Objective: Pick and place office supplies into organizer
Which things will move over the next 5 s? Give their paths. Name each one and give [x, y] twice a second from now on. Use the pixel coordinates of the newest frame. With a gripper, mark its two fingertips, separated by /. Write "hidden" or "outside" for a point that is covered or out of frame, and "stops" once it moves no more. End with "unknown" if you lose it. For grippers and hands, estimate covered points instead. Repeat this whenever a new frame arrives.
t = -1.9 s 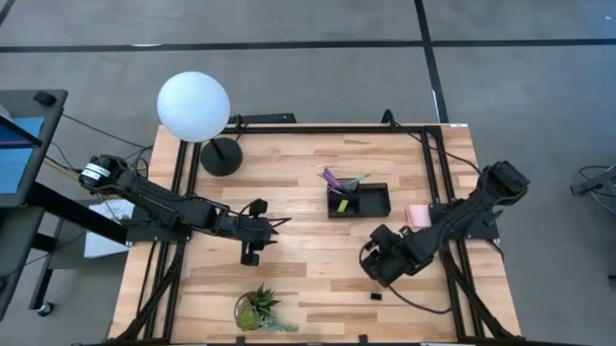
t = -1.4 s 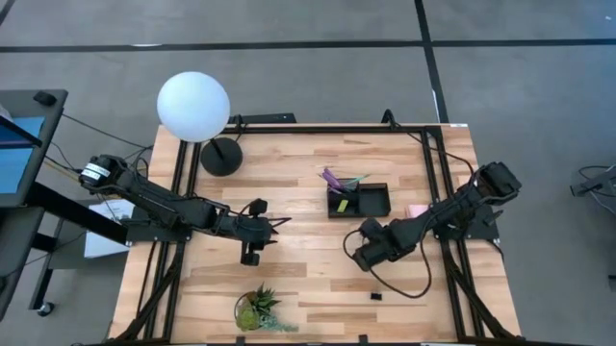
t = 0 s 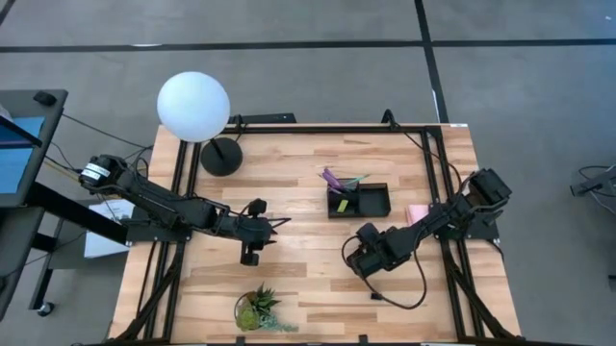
robot's right gripper: [361, 252]/[373, 243] [357, 249]/[371, 242] [359, 247]/[367, 243] [351, 243]/[358, 240] [344, 219]/[352, 215] [348, 210]/[359, 204] [350, 217]/[360, 212] [349, 220]/[352, 219] [349, 223]/[350, 223] [352, 207]/[352, 207] [347, 202]/[347, 202]

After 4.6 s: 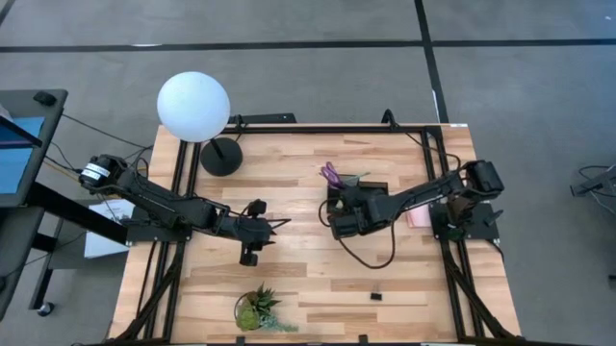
robot's left gripper: [275, 235]/[274, 242] [275, 235]/[274, 242] [275, 235]/[274, 242] [274, 235]/[273, 242] [274, 235]/[273, 242] [274, 235]/[273, 242] [273, 236]/[272, 242] [284, 254]/[281, 261] [286, 250]/[284, 257] [285, 249]/[283, 256] [279, 250]/[277, 257]
robot's right gripper: [350, 205]/[350, 205] [347, 202]/[347, 202] [338, 199]/[338, 199] [336, 197]/[336, 197] [340, 201]/[340, 201] [332, 200]/[332, 200] [340, 222]/[340, 222] [362, 280]/[362, 280] [381, 293]/[381, 292] [371, 295]/[379, 292] [369, 308]/[381, 306]

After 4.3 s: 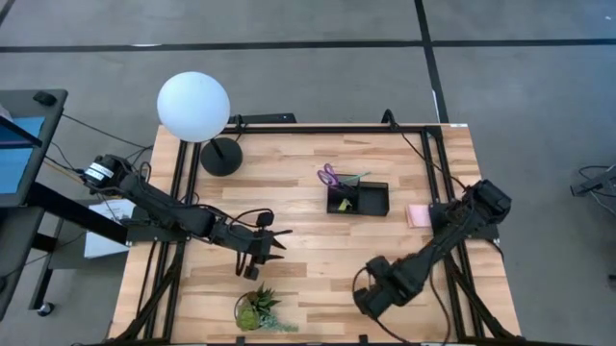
robot's left gripper: [286, 249]/[284, 256] [281, 250]/[279, 257] [278, 251]/[276, 258] [277, 251]/[275, 258] [275, 250]/[273, 257] stops
robot's right gripper: [382, 298]/[387, 295] [368, 306]/[380, 303] [374, 308]/[385, 305] [368, 301]/[382, 299] [366, 296]/[380, 295] [366, 294]/[379, 294] [367, 292]/[376, 291] [366, 285]/[374, 284] [347, 240]/[355, 239] [332, 205]/[340, 204] [332, 197]/[343, 196]

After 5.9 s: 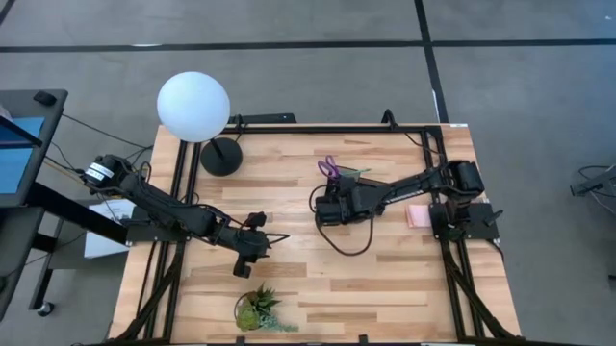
pink sticky note pad: [419, 215] [419, 215] [419, 215] [419, 215] [419, 215] hidden hidden hidden hidden hidden [376, 189]
robot's right gripper: [340, 198]/[341, 198] [350, 202]/[350, 202] [344, 202]/[344, 202] [346, 188]/[346, 188] [381, 221]/[381, 221] [396, 238]/[400, 234] [406, 227]/[415, 225] [408, 222]/[416, 220] [414, 224]/[420, 222] [412, 223]/[412, 223] [395, 208]/[395, 208]

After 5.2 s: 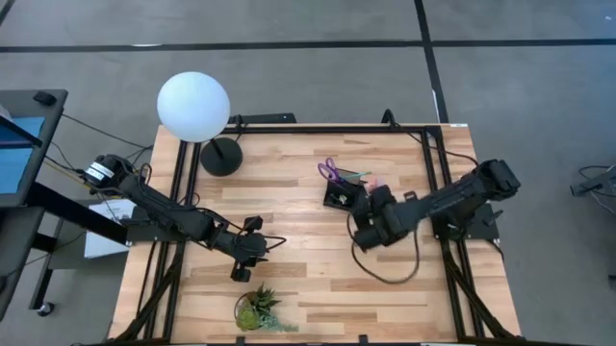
robot's left gripper: [268, 253]/[267, 260] [268, 253]/[267, 260] [268, 253]/[267, 260] [268, 253]/[267, 260] [268, 253]/[267, 260] [269, 249]/[268, 256] [256, 216]/[255, 224] [232, 207]/[232, 214] [214, 214]/[211, 222] [215, 206]/[212, 214] [226, 215]/[223, 222]
robot's right gripper: [380, 200]/[380, 200] [369, 202]/[369, 202] [384, 205]/[384, 205] [381, 199]/[384, 195] [378, 206]/[382, 200] [381, 203]/[387, 198] [376, 196]/[380, 187] [386, 213]/[389, 205] [390, 215]/[389, 207] [388, 210]/[388, 202] [388, 210]/[388, 202]

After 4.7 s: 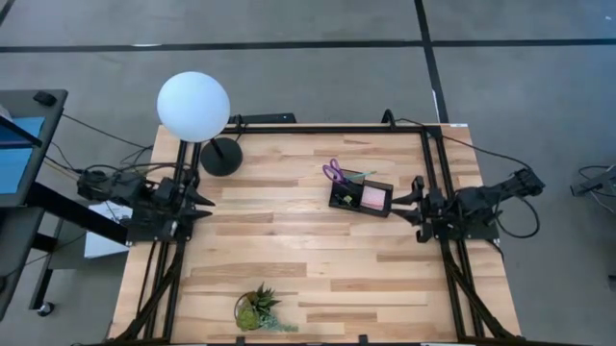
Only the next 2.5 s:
robot's left gripper: [215, 205]/[213, 213] [229, 217]/[227, 224] [236, 228]/[233, 235] [237, 224]/[235, 231] stops

